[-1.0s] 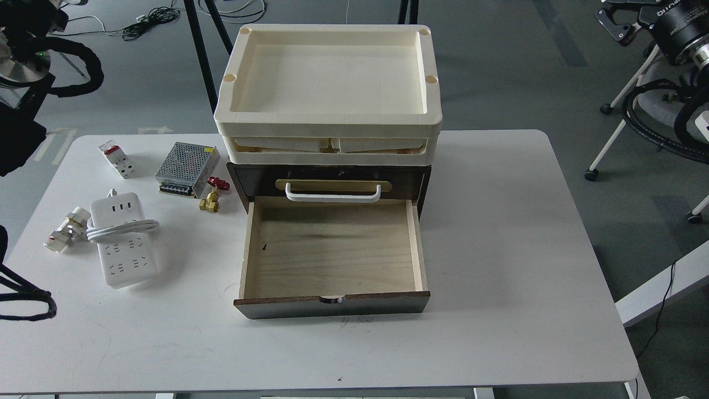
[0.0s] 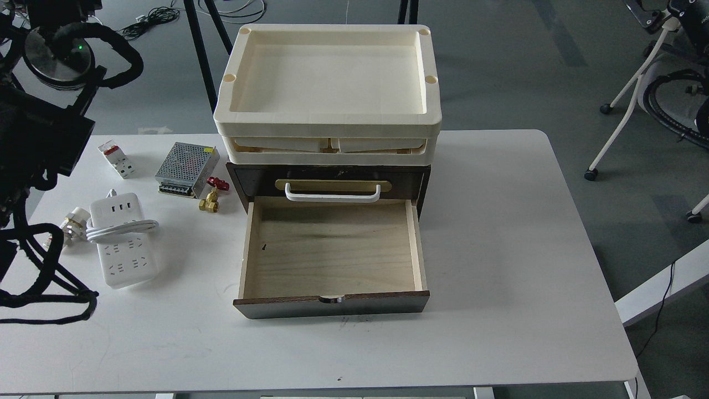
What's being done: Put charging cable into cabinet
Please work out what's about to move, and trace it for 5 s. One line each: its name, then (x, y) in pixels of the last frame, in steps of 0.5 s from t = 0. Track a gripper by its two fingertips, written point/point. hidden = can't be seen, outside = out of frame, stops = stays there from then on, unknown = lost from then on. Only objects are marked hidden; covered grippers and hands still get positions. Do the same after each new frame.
white power strip with coiled cable: (122, 239) (122, 239) (122, 239) (122, 239) (122, 239) (122, 239) (122, 239) (122, 239) (125, 240) (131, 224) (126, 215)
robot's left gripper: outside outside (157, 93)/(126, 85) (140, 210)/(105, 179) (155, 237)/(130, 208) (132, 248)/(110, 222) (127, 244)/(111, 224) (123, 243)/(113, 230) (119, 245)/(116, 240) (121, 223)/(121, 223) (107, 205)/(106, 204)

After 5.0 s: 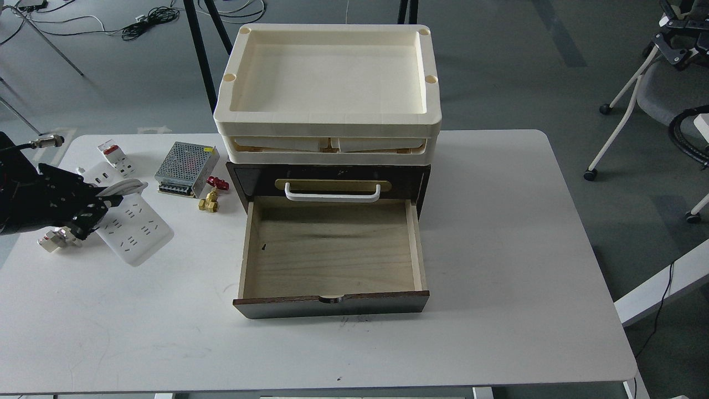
white power strip with coiled cable: (125, 214) (198, 299) (317, 254) (343, 244) (321, 245) (321, 248) (317, 241) (321, 248) (340, 256) (347, 258) (348, 258)
robot's left gripper: (106, 205)/(106, 205) (173, 282)/(172, 281) (292, 238)/(292, 238) (322, 235)/(322, 235) (295, 240)/(295, 240) (297, 241)/(297, 241) (292, 234)/(291, 234) (294, 235)/(289, 236) (300, 220)/(286, 227) (197, 186)/(192, 211) outside
robot's right gripper: outside outside outside outside outside outside outside outside outside outside outside/(663, 37)

